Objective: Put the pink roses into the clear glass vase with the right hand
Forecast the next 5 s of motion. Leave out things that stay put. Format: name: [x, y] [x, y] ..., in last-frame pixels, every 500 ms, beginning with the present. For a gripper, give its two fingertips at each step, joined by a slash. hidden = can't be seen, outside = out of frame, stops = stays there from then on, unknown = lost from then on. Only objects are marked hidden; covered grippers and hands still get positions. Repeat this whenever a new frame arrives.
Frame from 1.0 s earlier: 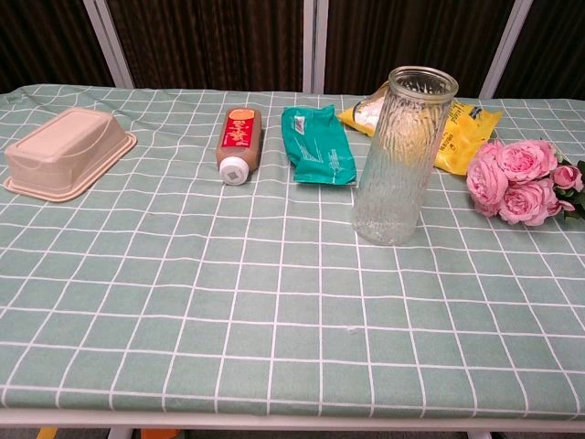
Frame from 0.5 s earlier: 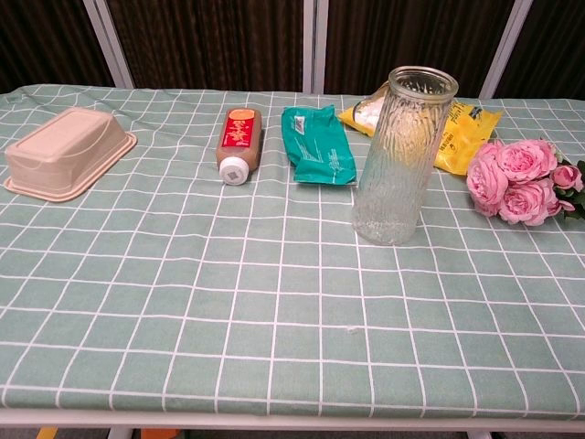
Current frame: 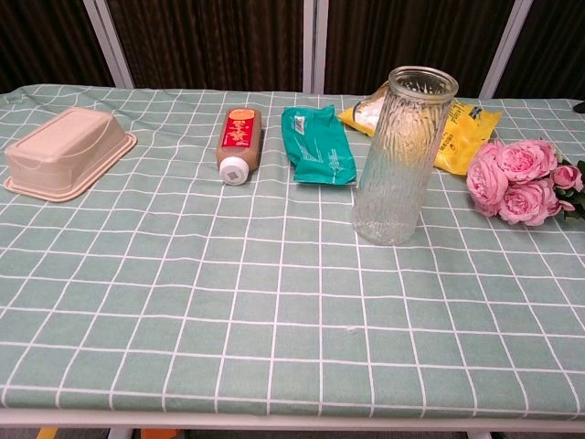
pink rose bouquet: [532, 183] [529, 182] [531, 188] [552, 90] hidden [487, 20] [467, 38] [449, 50] [441, 56] [434, 56] [435, 54]
right gripper: [573, 109]/[583, 178] [494, 132]/[529, 218] [506, 152]/[525, 217] outside outside outside outside outside outside outside outside

